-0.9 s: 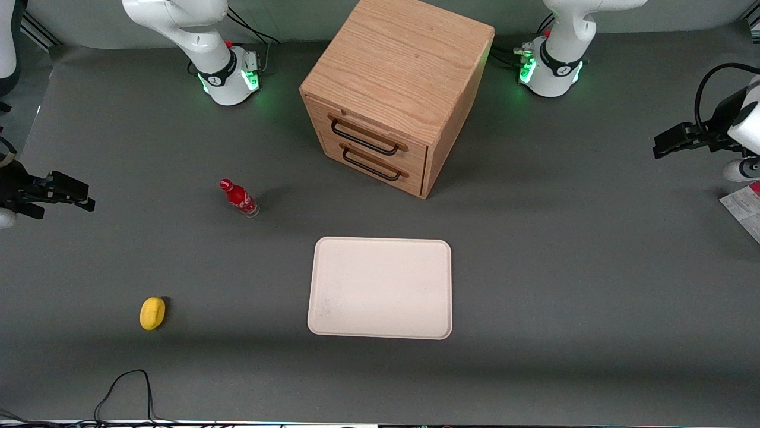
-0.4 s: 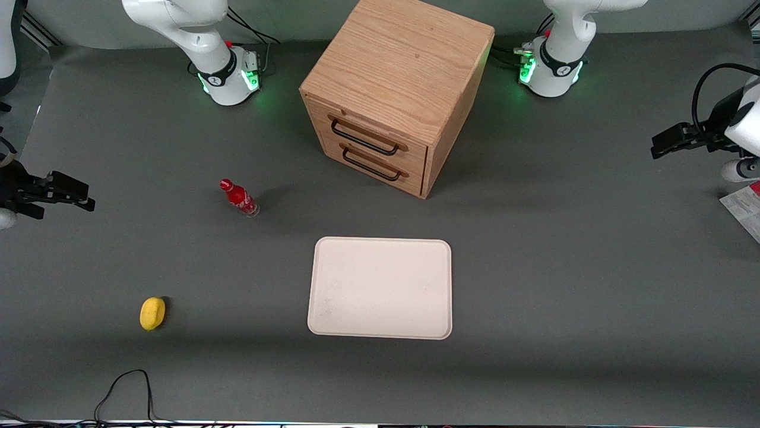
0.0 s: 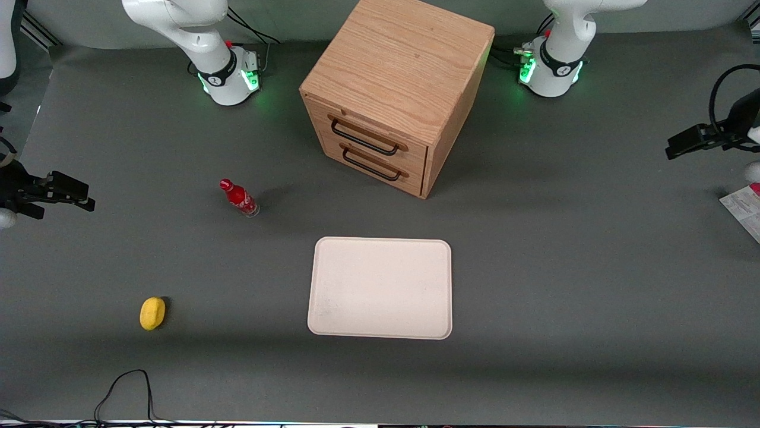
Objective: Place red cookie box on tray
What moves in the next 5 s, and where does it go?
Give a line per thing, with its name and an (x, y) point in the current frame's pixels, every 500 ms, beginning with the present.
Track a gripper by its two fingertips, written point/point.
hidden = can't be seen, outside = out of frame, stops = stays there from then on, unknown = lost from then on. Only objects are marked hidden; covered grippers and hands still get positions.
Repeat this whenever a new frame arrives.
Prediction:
gripper: (671, 154)/(722, 145) outside outside outside outside outside outside outside outside outside outside

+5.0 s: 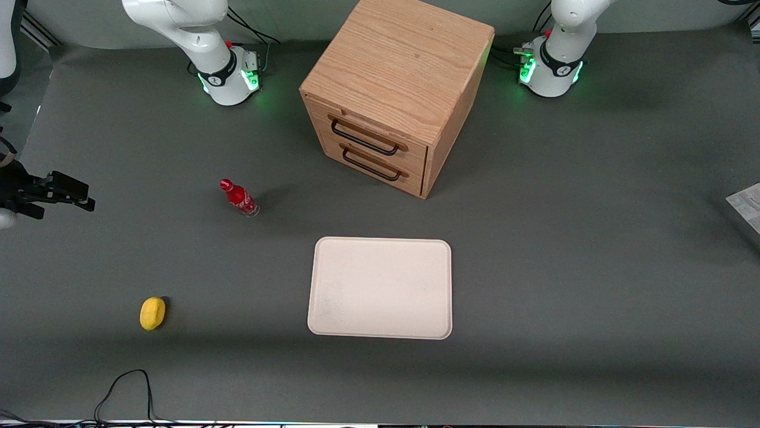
red cookie box: (758, 212) (674, 232) (590, 252) (505, 275) (448, 281) (437, 282) stops
gripper: outside outside (641, 238)/(642, 238) (509, 279)/(509, 279) (445, 284)/(446, 284) (438, 284)/(438, 284) (437, 283)/(440, 283) (431, 282)/(461, 282) (493, 255)/(534, 255) (607, 204)/(653, 204) (682, 177)/(732, 172)

